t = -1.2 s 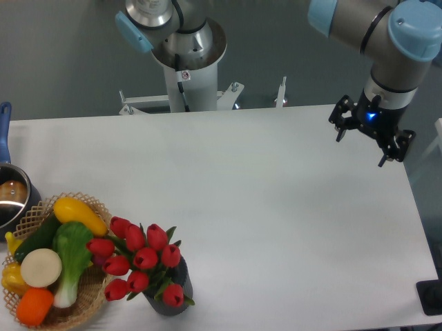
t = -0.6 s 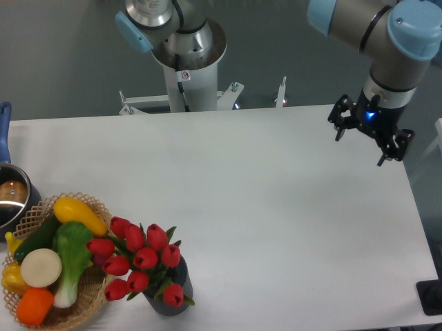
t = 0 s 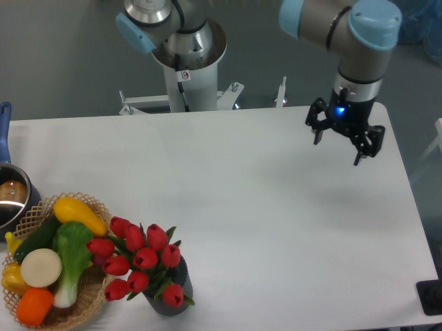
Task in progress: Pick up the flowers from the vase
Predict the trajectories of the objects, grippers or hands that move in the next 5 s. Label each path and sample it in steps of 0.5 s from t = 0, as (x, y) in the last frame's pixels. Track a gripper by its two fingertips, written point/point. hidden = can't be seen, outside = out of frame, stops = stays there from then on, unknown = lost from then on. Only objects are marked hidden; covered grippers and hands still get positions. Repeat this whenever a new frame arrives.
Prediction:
red tulip bouquet: (142, 262) (142, 262) (142, 262) (142, 262) (142, 262) (142, 262) (142, 262) (142, 260) (139, 252) (136, 245) (135, 241)
gripper: (355, 162)/(318, 144) (318, 165)/(280, 147) (273, 176)/(233, 153) (231, 196)/(191, 166) (213, 227)/(177, 191) (206, 253)/(174, 217) (182, 264)/(155, 227) (165, 264)/(142, 228) (153, 251)/(150, 246) (161, 253)/(158, 248) (161, 253)/(158, 248)

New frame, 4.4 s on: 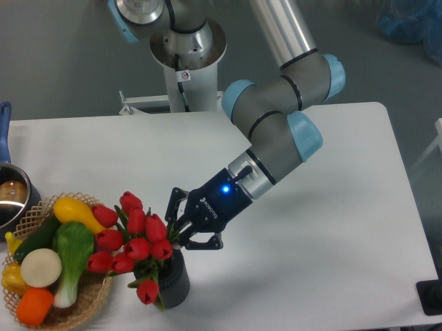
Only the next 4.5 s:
red tulip bouquet: (137, 246) (135, 242) (132, 235) (127, 224) (122, 213) (161, 210) (223, 212) (276, 208) (302, 200) (312, 195)
gripper: (161, 252)/(157, 247) (162, 253)/(158, 249) (155, 239)/(151, 234) (150, 232)/(146, 227) (148, 220)/(143, 214) (174, 205)/(170, 200) (259, 206)/(255, 204) (299, 201)/(298, 201) (315, 182)/(315, 182) (334, 174)/(332, 174)

